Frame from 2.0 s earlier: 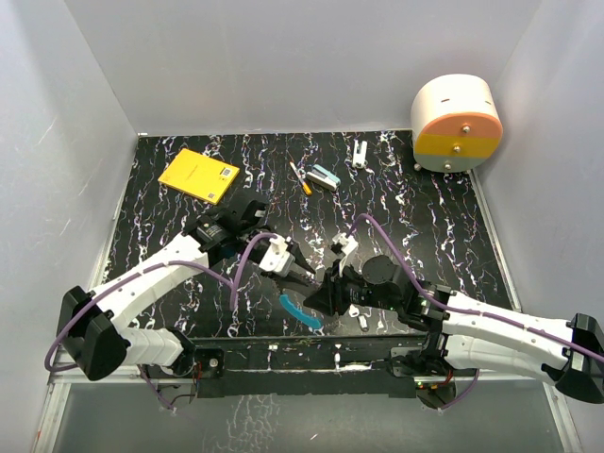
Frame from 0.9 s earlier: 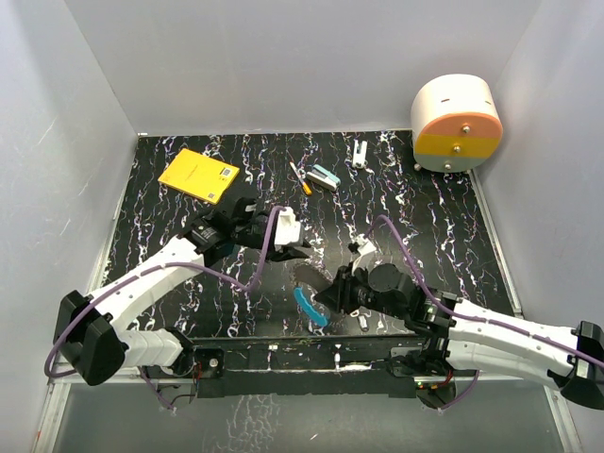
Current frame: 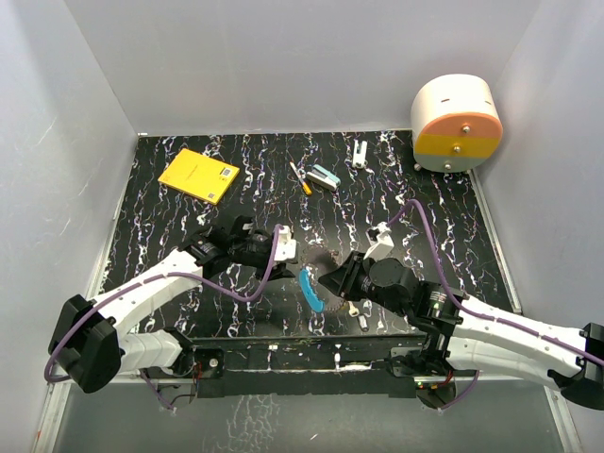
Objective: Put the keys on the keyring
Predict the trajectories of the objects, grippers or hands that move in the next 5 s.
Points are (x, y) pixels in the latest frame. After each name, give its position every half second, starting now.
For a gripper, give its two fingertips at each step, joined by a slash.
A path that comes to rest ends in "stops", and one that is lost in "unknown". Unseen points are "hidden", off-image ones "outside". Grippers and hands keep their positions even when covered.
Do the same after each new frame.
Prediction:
metal keyring with blue handle: (323, 279) (321, 278) (319, 277) (319, 277) (319, 277) (319, 277) (322, 277) (330, 272) (324, 251) hidden (287, 287)
key with yellow tag: (343, 304) (341, 302) (339, 302) (339, 302) (339, 302) (339, 302) (344, 304) (351, 303) (346, 282) hidden hidden
robot's left gripper: (297, 263)/(296, 276) (301, 257)/(301, 271) (302, 257)/(302, 266) (298, 260)/(299, 269) (298, 262)/(298, 268) (297, 265)/(297, 267) (298, 271)/(298, 272) (302, 263)/(302, 265) (271, 202)/(273, 206) (210, 174)/(218, 177) (177, 153)/(189, 154)
robot's right gripper: (320, 278)/(325, 278) (318, 276)/(323, 277) (316, 277)/(320, 277) (316, 276)/(320, 276) (316, 276)/(320, 276) (315, 276)/(320, 276) (323, 278)/(328, 279) (328, 277)/(333, 276) (309, 249)/(315, 248) (305, 268)/(310, 264) (286, 301)/(296, 290)

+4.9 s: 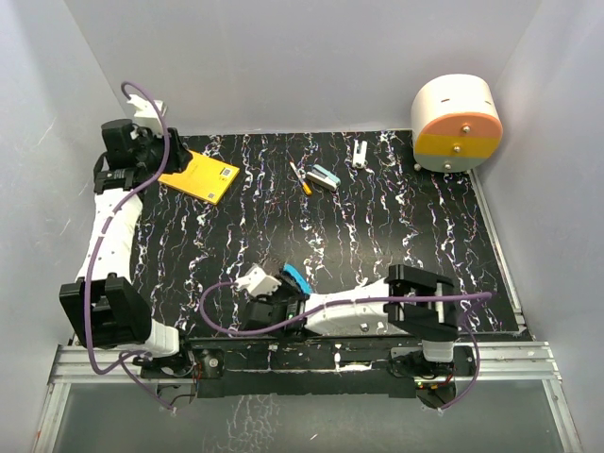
metal keyring with blue handle: (286, 285) (291, 293) (291, 296) (291, 297) (291, 297) (291, 297) (291, 297) (293, 301) (291, 279) (294, 261) (293, 259)
key with green tag: hidden hidden (291, 300) (291, 300) (291, 300) (291, 300) (291, 300) (291, 305) (290, 297) (285, 285) (285, 286)
key with yellow tag: hidden hidden (299, 309) (299, 309) (299, 309) (299, 309) (299, 309) (301, 313) (302, 300) (283, 280) (293, 283)
robot's left gripper: (181, 154)/(192, 154) (189, 161)/(204, 164) (238, 198)/(250, 205) (234, 203)/(246, 210) (232, 203)/(244, 210) (231, 202)/(243, 209) (231, 203)/(243, 209) (236, 204)/(247, 211) (255, 198)/(261, 206) (278, 227)/(274, 241) (286, 239)/(281, 255)
robot's right gripper: (289, 293)/(295, 287) (273, 315)/(299, 289) (285, 271)/(307, 261) (283, 268)/(296, 261) (280, 264)/(287, 261) (279, 266)/(286, 263) (278, 267)/(283, 265) (282, 268)/(283, 267) (283, 251)/(284, 250) (290, 244)/(292, 243) (288, 241)/(289, 240)

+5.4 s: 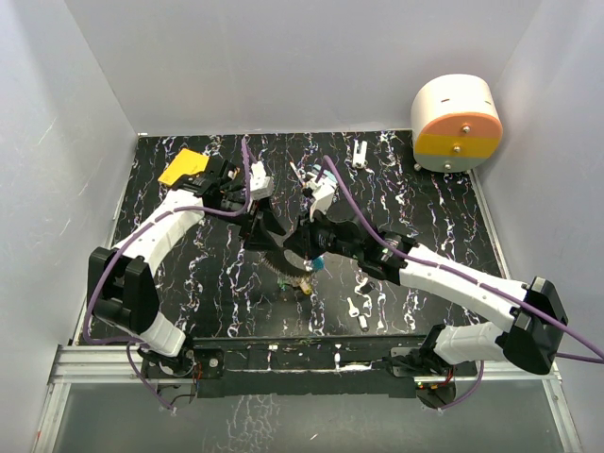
metal keyring with blue handle: (293, 259) (289, 256) (292, 255) (296, 260) (295, 265) (287, 268) (288, 271) stops
key with green tag: (285, 287) (282, 288) (285, 292) (287, 293) (285, 293) (274, 291) (273, 292) (273, 297) stops
key with yellow tag: (304, 287) (296, 276) (306, 280) (310, 294) (304, 299) (282, 291) (284, 304) (286, 308) (285, 310) stops
robot's left gripper: (286, 234)/(282, 250) (289, 240)/(284, 255) (288, 244)/(285, 252) (288, 245)/(286, 250) (289, 245)/(287, 249) (286, 245)/(285, 248) stops
robot's right gripper: (284, 242)/(286, 241) (283, 239)/(284, 238) (283, 238)/(285, 237) (283, 238)/(285, 237) (284, 238)/(286, 237) (287, 230)/(305, 222) (333, 232)/(352, 233) (361, 285)/(378, 290) (353, 294)/(366, 298) (352, 306)/(363, 308) (354, 309)/(365, 311)

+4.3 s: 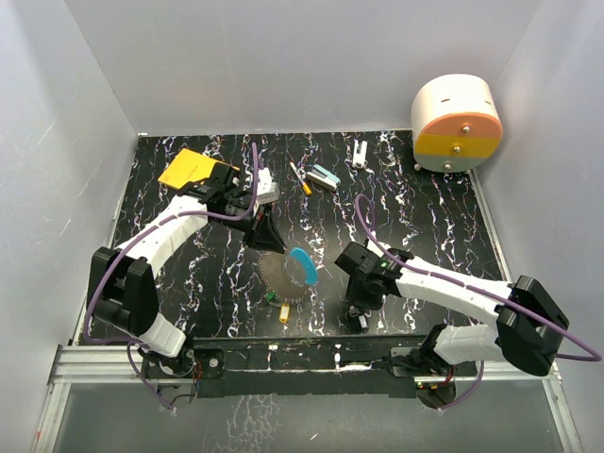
key with black tag: hidden hidden hidden hidden hidden hidden (356, 300) (356, 299) (356, 298) (337, 267) (316, 235)
key with green tag: (271, 297) (270, 299) (270, 300) (270, 300) (270, 300) (270, 300) (270, 300) (270, 300) (269, 299) (271, 305) (273, 310)
key with yellow tag: (284, 312) (284, 312) (284, 312) (284, 312) (284, 312) (284, 312) (284, 312) (284, 312) (284, 312) (289, 318) (295, 324)
robot's right gripper: (351, 302)/(362, 305) (354, 308)/(365, 310) (356, 308)/(362, 309) (356, 312)/(364, 313) (358, 313)/(362, 313) (355, 293)/(367, 295) (361, 287)/(368, 288) (357, 289)/(363, 290) (357, 285)/(359, 285) (346, 238)/(348, 239) (324, 213)/(326, 214)

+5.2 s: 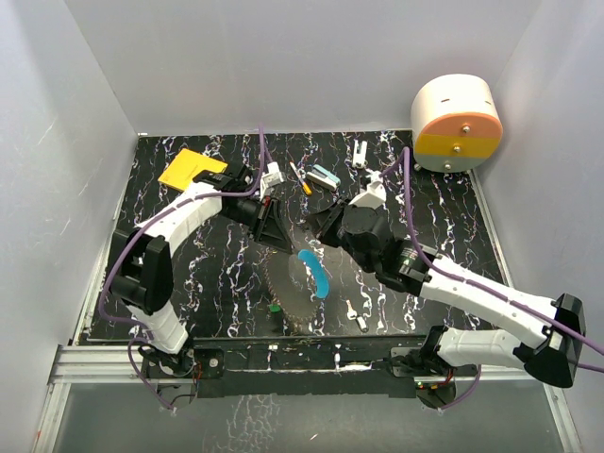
metal keyring with blue handle: (296, 286) (294, 286) (292, 286) (291, 286) (289, 286) (285, 281) (285, 288) (286, 295) stops
key with black tag: (306, 225) (296, 243) (292, 251) (293, 250) (293, 249) (289, 243) (288, 252) (288, 259) stops
key with green tag: (276, 310) (271, 310) (269, 310) (266, 310) (263, 310) (261, 304) (261, 314) (261, 319) (261, 322) stops
key with yellow tag: (297, 327) (292, 325) (287, 326) (286, 326) (285, 326) (280, 321) (279, 327) (279, 335) (278, 338) stops
robot's left gripper: (294, 250)/(293, 250) (293, 250)/(292, 251) (291, 251)/(290, 251) (290, 250)/(289, 251) (290, 249)/(289, 250) (286, 243)/(285, 244) (285, 253)/(284, 253) (286, 264)/(285, 264) stops
robot's right gripper: (308, 216)/(310, 217) (295, 233)/(297, 234) (291, 243)/(293, 244) (292, 250)/(294, 251) (292, 254)/(294, 255) (300, 263)/(302, 264) (319, 241)/(335, 240) (296, 257)/(307, 253) (285, 254)/(297, 253) stops

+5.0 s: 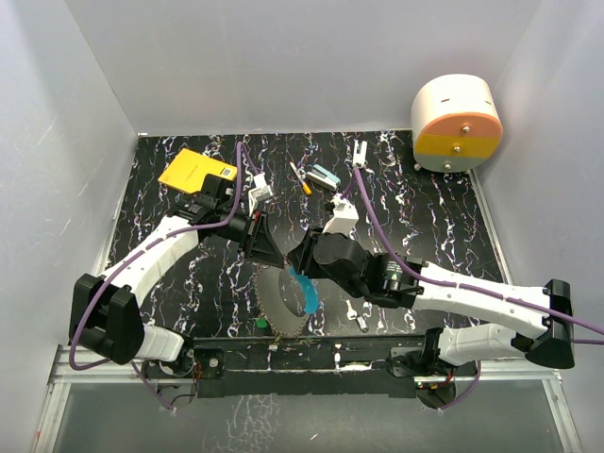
metal keyring with blue handle: (286, 299) (286, 299) (286, 300) (286, 300) (286, 300) (286, 300) (286, 300) (287, 297) (293, 288) stops
key with green tag: (261, 324) (261, 322) (261, 323) (261, 323) (261, 323) (261, 323) (260, 322) (261, 320) (269, 314) stops
key with yellow tag: (277, 339) (278, 339) (279, 337) (279, 337) (280, 336) (281, 338) (281, 341) (284, 339) (295, 329) stops
robot's left gripper: (285, 263)/(285, 264) (286, 263)/(285, 264) (286, 264)/(285, 265) (286, 264)/(285, 265) (286, 264)/(285, 265) (285, 264)/(285, 265) (285, 264)/(285, 265) (286, 259)/(286, 260) (291, 251)/(291, 251) stops
robot's right gripper: (290, 254)/(299, 254) (290, 252)/(299, 252) (287, 251)/(297, 251) (285, 250)/(293, 250) (287, 252)/(293, 253) (286, 254)/(292, 254) (288, 252)/(291, 252) (300, 250)/(302, 251) (290, 264)/(292, 264) (301, 258)/(303, 259) (306, 250)/(308, 252)

